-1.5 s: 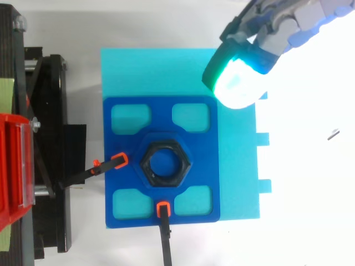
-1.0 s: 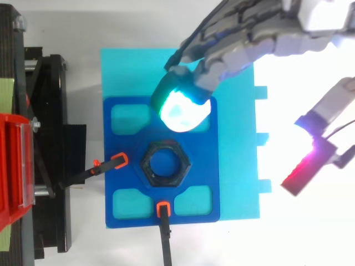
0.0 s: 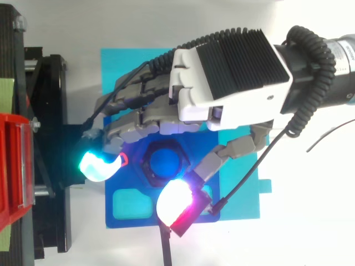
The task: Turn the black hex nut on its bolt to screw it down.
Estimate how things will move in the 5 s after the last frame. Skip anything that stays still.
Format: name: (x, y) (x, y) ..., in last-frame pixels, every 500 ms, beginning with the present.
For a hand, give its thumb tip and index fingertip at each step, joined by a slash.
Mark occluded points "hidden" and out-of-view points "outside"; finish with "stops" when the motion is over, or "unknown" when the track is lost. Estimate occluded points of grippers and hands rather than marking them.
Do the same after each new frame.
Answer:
five-fingered robot hand: (164, 221)/(90, 175) (162, 233)/(97, 185) (159, 245)/(105, 194) (159, 245)/(120, 192) (160, 223)/(125, 171) (164, 188)/(134, 137) (160, 179)/(131, 124) (145, 223)/(107, 158) (140, 252)/(111, 184) (146, 242)/(123, 178) (154, 218)/(131, 157)

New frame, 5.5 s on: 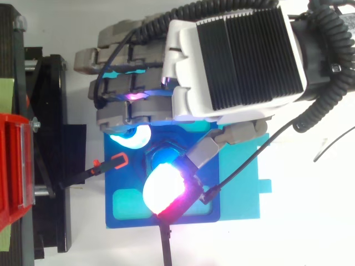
five-fingered robot hand: (151, 208)/(131, 141) (150, 238)/(116, 171) (149, 265)/(113, 203) (155, 264)/(136, 206) (161, 254)/(138, 192) (166, 223)/(133, 165) (171, 202)/(139, 145) (162, 213)/(128, 150) (150, 257)/(108, 193) (144, 265)/(106, 206) (141, 265)/(118, 203)

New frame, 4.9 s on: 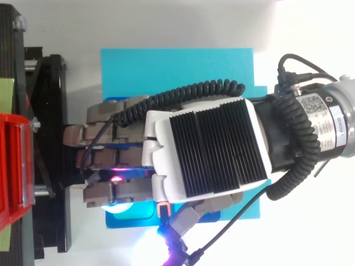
five-fingered robot hand: (141, 265)/(118, 206) (141, 260)/(121, 195) (148, 239)/(128, 175) (165, 195)/(143, 136) (158, 192)/(123, 127) (152, 229)/(124, 167) (146, 265)/(125, 207) (153, 237)/(130, 177) (152, 223)/(126, 159) (140, 232)/(111, 161) (141, 262)/(100, 197)

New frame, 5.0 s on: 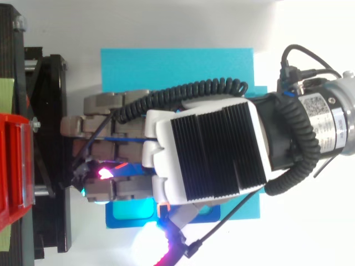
five-fingered robot hand: (141, 262)/(100, 197) (147, 265)/(113, 205) (153, 245)/(122, 184) (159, 220)/(131, 160) (164, 193)/(137, 132) (158, 214)/(116, 149) (156, 243)/(110, 178) (166, 241)/(131, 182) (175, 218)/(131, 175) (177, 212)/(131, 172) (176, 211)/(130, 171)

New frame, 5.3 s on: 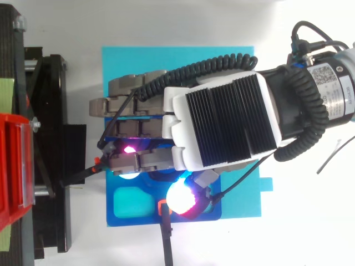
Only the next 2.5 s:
five-fingered robot hand: (176, 210)/(129, 171) (165, 231)/(113, 183) (205, 226)/(131, 170) (271, 201)/(187, 139) (286, 206)/(202, 138) (288, 217)/(205, 145)

